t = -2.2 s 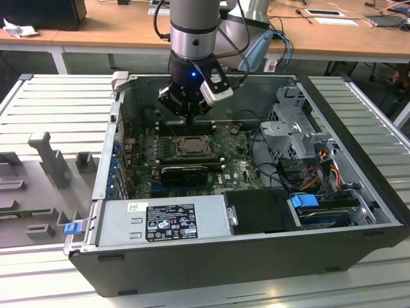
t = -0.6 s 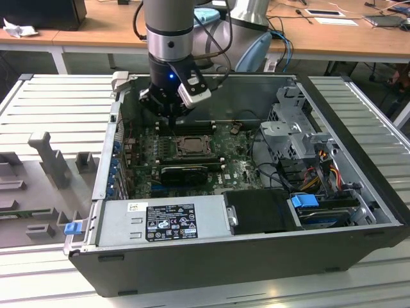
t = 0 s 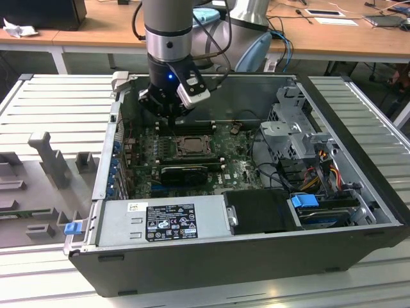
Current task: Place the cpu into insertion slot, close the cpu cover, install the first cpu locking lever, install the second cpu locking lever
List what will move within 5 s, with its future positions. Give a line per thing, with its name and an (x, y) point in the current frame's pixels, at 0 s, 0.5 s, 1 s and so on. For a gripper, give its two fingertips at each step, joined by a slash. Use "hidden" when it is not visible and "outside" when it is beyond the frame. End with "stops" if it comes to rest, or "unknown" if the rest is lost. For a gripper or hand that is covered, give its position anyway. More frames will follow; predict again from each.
gripper: (172, 130)/(172, 130) (171, 130)/(170, 130) (166, 130)/(165, 130) (162, 130)/(161, 130) (161, 128)/(161, 128) (160, 126)/(160, 126) (160, 125)/(160, 125) (160, 123)/(160, 123) (160, 122)/(160, 122) (163, 122)/(163, 122) (166, 122)/(165, 122)

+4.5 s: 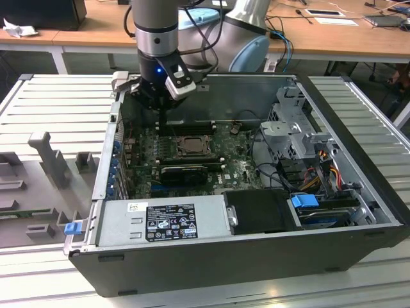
metal CPU locking lever: (172, 128) (173, 128) (175, 127) (175, 127) (180, 128) (188, 130) stops
gripper: (163, 122)/(163, 122) (166, 122)/(165, 122) (168, 122)/(167, 122) (170, 122)/(170, 122) (175, 122)/(175, 122) (182, 122)/(182, 122) (184, 121)/(184, 121) (186, 122)/(186, 122) (188, 126)/(188, 126) (189, 128)/(188, 128) (191, 127)/(191, 127)

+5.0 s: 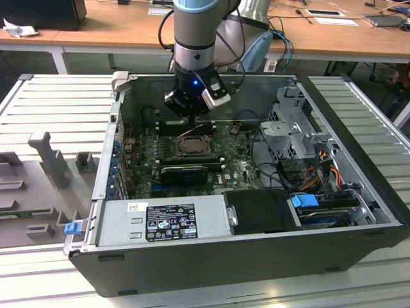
gripper: (191, 127)/(191, 127) (192, 127)/(192, 127) (194, 128)/(194, 128) (194, 129)/(194, 129) (195, 129)/(195, 129) (196, 129)/(196, 129) (197, 130)/(196, 130) (198, 131)/(198, 131) stops

